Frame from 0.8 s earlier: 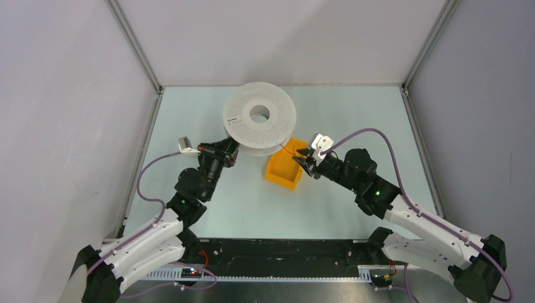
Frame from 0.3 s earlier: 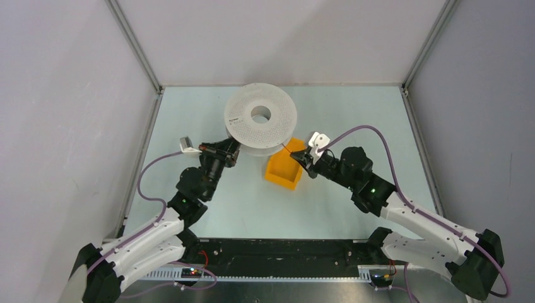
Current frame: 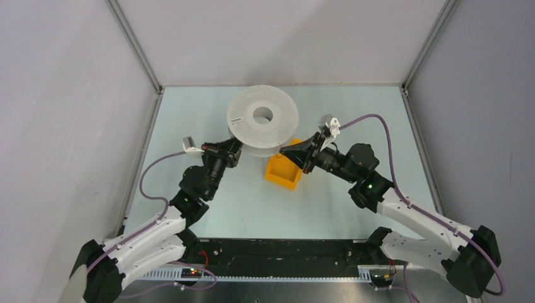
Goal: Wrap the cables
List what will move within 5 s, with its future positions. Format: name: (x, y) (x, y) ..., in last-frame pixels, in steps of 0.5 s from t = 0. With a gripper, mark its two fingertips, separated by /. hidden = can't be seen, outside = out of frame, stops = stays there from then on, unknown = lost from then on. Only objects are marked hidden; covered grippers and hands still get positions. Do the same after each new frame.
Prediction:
thin red cable: (278, 151) (265, 148) hidden hidden hidden hidden hidden hidden hidden (260, 140) (260, 139)
robot's right gripper: (280, 149)/(280, 149) (268, 138)/(268, 138) (275, 128)/(275, 128) (264, 132)/(264, 132) (269, 126)/(269, 126) (260, 130)/(260, 130) (266, 131)/(266, 131) (268, 130)/(269, 130) (268, 132)/(274, 132) (273, 135)/(283, 135) (280, 145)/(292, 143)

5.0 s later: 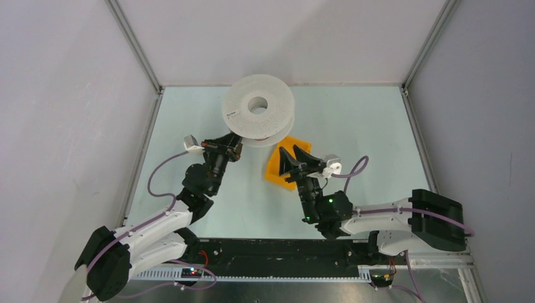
white perforated spool: (258, 110) (242, 105) (240, 121) (241, 133) (241, 138) (239, 142) (235, 145) (229, 148) stops
thin red cable: (260, 139) (246, 129) (243, 140) (244, 150) (247, 156) (247, 160) (242, 164) (237, 166) (238, 167) stops
robot's left gripper: (243, 126)/(243, 126) (228, 120)/(228, 120) (224, 132)/(224, 132) (228, 143)/(228, 143) (227, 149)/(227, 149) (226, 153)/(226, 149) (219, 157)/(220, 150) (209, 160)/(210, 151) (206, 165)/(207, 155) (202, 169)/(202, 159) (185, 148)/(189, 136)
robot's right gripper: (281, 146)/(294, 145) (291, 160)/(315, 153) (296, 166)/(320, 159) (298, 166)/(322, 159) (301, 165)/(324, 159) (302, 164)/(325, 158) (304, 164)/(326, 159) (309, 163)/(331, 159) (310, 164)/(332, 160) (310, 163)/(332, 159) (313, 163)/(336, 164)

